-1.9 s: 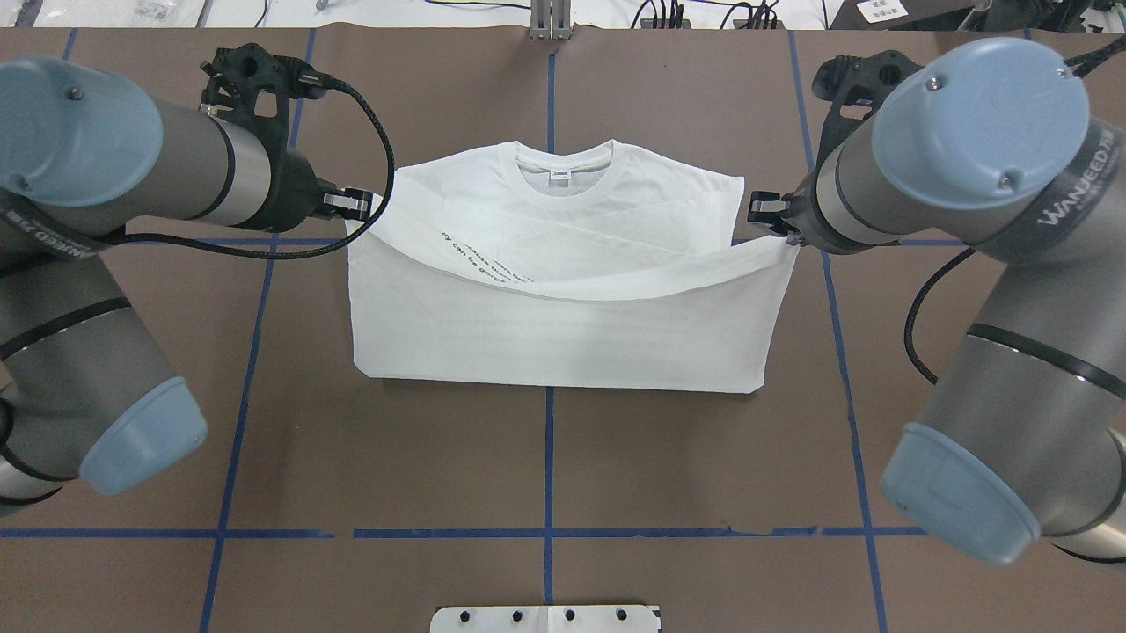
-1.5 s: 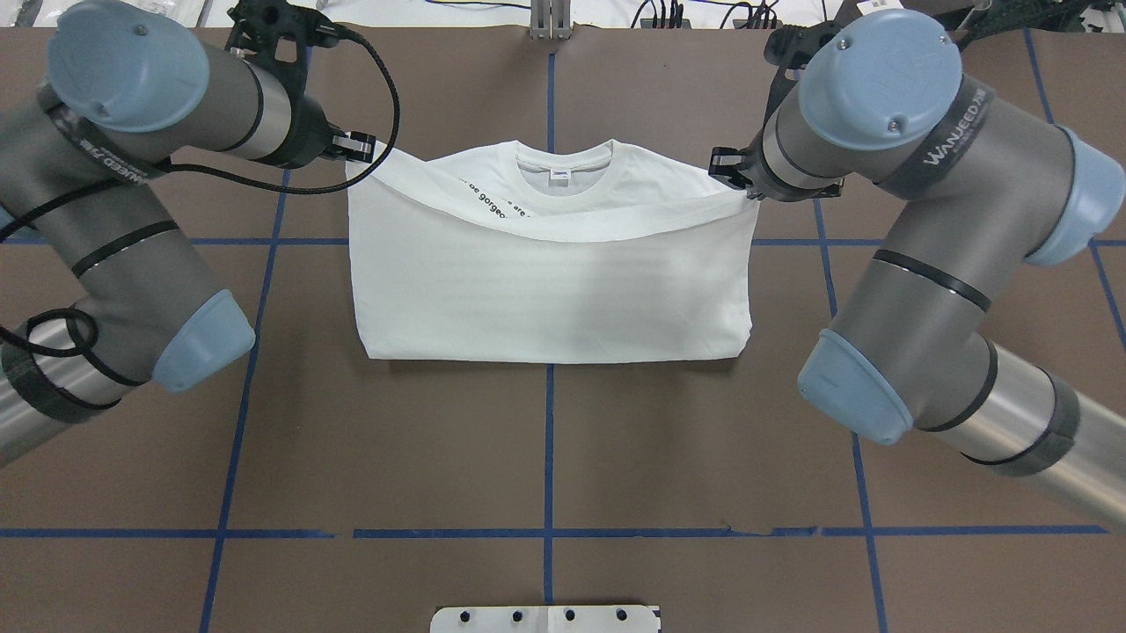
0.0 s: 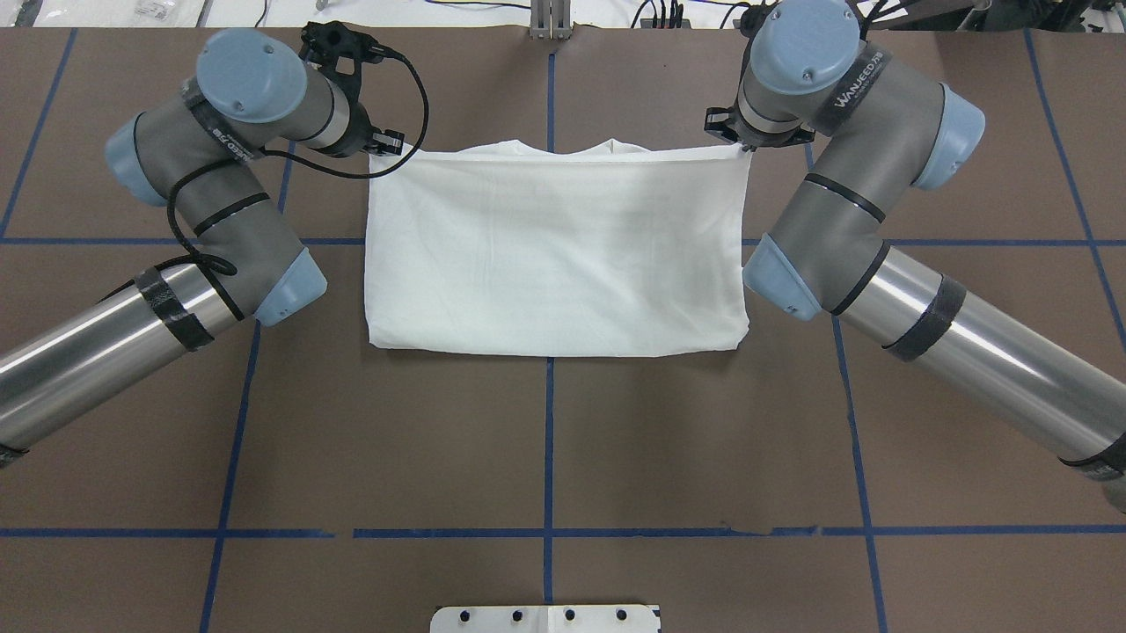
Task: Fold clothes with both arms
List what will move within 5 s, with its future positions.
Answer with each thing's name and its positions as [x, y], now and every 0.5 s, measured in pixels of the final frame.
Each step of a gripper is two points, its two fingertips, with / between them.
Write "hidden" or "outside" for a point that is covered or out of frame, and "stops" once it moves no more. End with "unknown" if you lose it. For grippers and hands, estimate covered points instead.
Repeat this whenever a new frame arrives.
white T-shirt: [556, 251] [556, 253] [556, 253] [556, 253] [556, 253] [530, 252] [454, 249] [401, 244] [400, 235] stops
robot's left gripper: [378, 148]/[380, 148] [365, 141]/[401, 152] [342, 221]/[400, 239] [354, 320]/[409, 334] [378, 336]/[408, 342] [382, 336]/[383, 336] [259, 252]/[260, 253] [240, 134]/[242, 135] [256, 93]/[267, 99] [229, 82]/[281, 111] [221, 85]/[276, 115]
robot's right gripper: [746, 145]/[749, 145] [729, 145]/[772, 149] [712, 145]/[778, 152] [699, 151]/[765, 157] [694, 151]/[760, 158] [692, 153]/[758, 160] [682, 160]/[748, 167] [647, 186]/[712, 195] [592, 207]/[657, 221] [524, 248]/[582, 276] [515, 293]/[561, 325]

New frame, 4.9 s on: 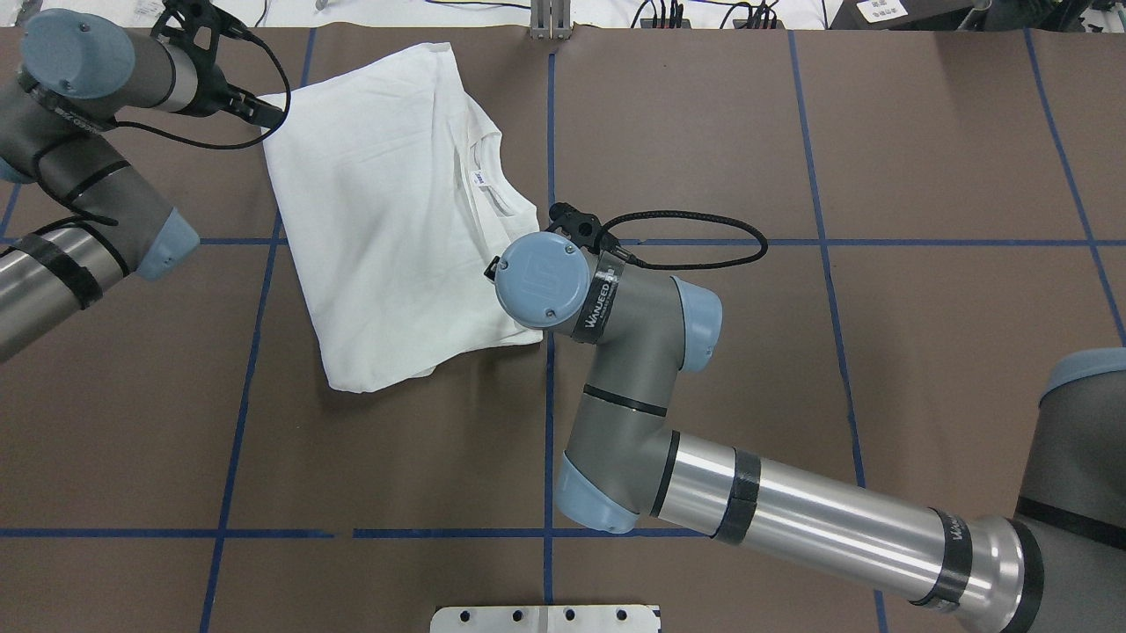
white T-shirt: [399, 227] [399, 227] [399, 227] [402, 227] [446, 236] [490, 284] [494, 302] stops
robot's left gripper: [222, 85]/[276, 115] [219, 87]/[274, 117] [218, 88]/[273, 117] [217, 89]/[271, 118] [223, 86]/[278, 115] [231, 96]/[285, 125] [245, 124]/[298, 146] [278, 230]/[330, 240] [322, 386]/[376, 385] [360, 445]/[405, 440] [384, 482]/[429, 478]
robot's right gripper: [516, 289]/[562, 321] [517, 314]/[558, 342] [512, 318]/[544, 340] [529, 318]/[531, 320] [606, 303]/[609, 305] [628, 386]/[632, 388] [587, 442]/[590, 443] [590, 438]/[594, 439] [591, 434]/[594, 436] stops

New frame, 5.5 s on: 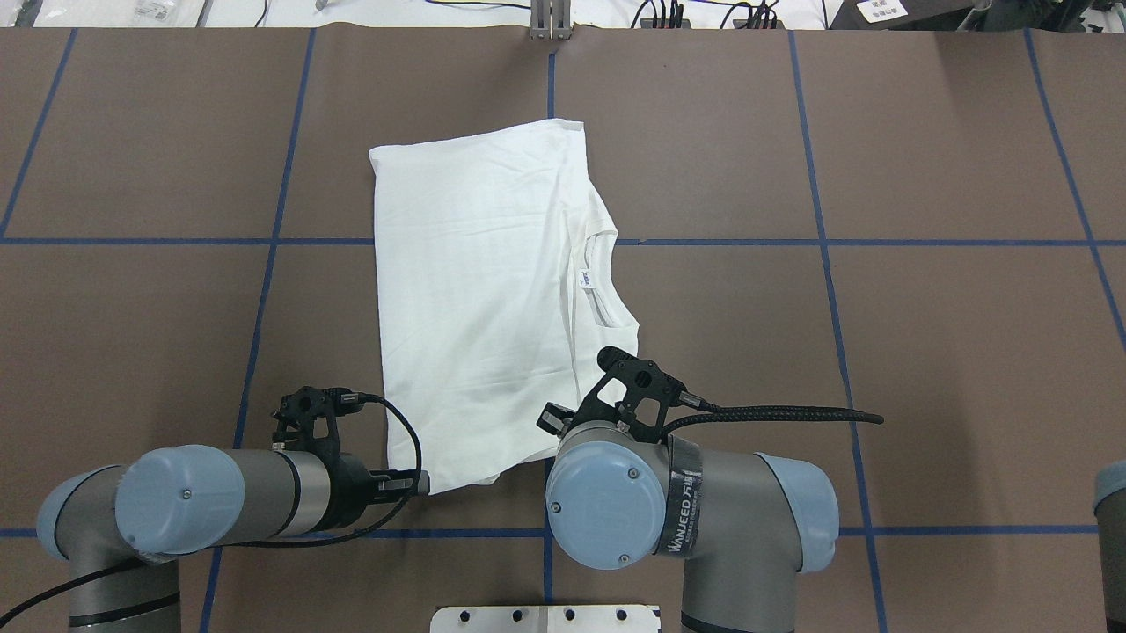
white T-shirt: [494, 308] [496, 308] [501, 323] [508, 355] [509, 338] [518, 316] [508, 306] [506, 298] stops
robot's left gripper: [394, 486]/[431, 483] [413, 482]/[415, 482] [415, 478]/[416, 478] [399, 498]/[401, 498] [411, 404]/[412, 404] [390, 267]/[391, 267] [381, 234]/[383, 234] [384, 236]/[385, 236] [370, 229]/[401, 233] [343, 209]/[407, 223] [342, 208]/[406, 223]
robot's right gripper: [592, 428]/[595, 430] [592, 428]/[596, 430] [614, 426]/[617, 428] [658, 456]/[662, 458] [646, 389]/[650, 391] [629, 281]/[633, 283] [575, 210]/[578, 212] [570, 192]/[573, 193] [545, 179]/[565, 188] [518, 185]/[578, 208] [538, 217]/[596, 233]

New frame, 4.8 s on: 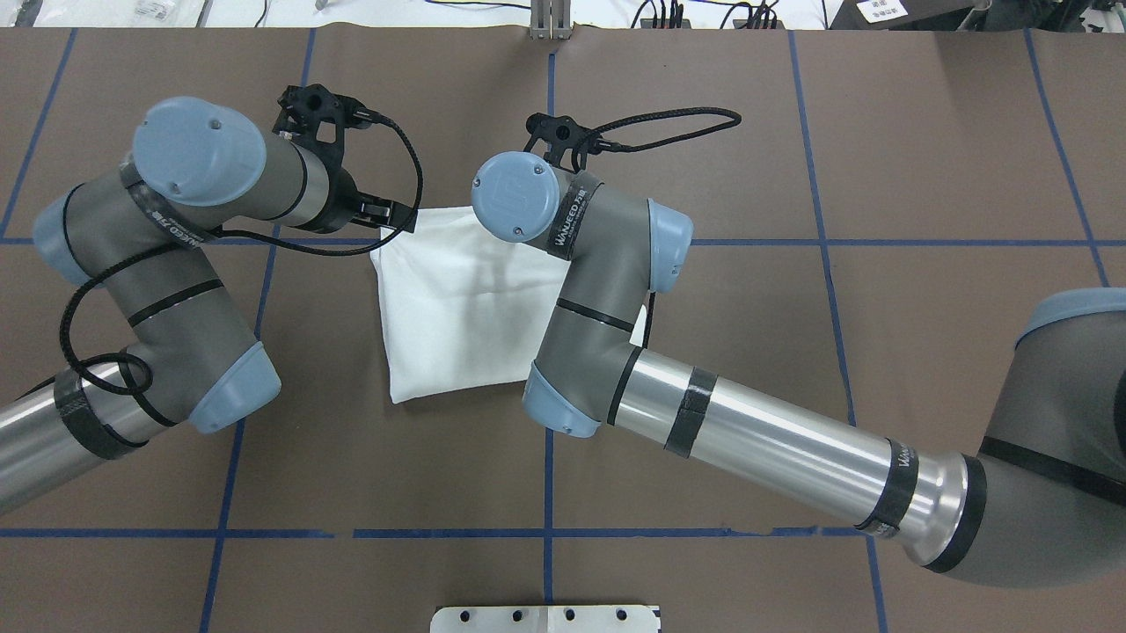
robot's left gripper: [342, 208]/[406, 223] [342, 207]/[406, 222] [340, 214]/[403, 228] [352, 221]/[414, 234] [372, 228]/[432, 240] [321, 166]/[381, 176] [293, 125]/[356, 142] [175, 77]/[243, 114] outside outside outside
robot's right gripper: [529, 208]/[588, 227] [562, 217]/[619, 228] [625, 160]/[683, 168] [635, 127]/[697, 133] [638, 130]/[702, 136] [640, 133]/[703, 139] [651, 143]/[717, 146] [771, 128]/[843, 122] [1017, 124]/[1097, 103] outside outside

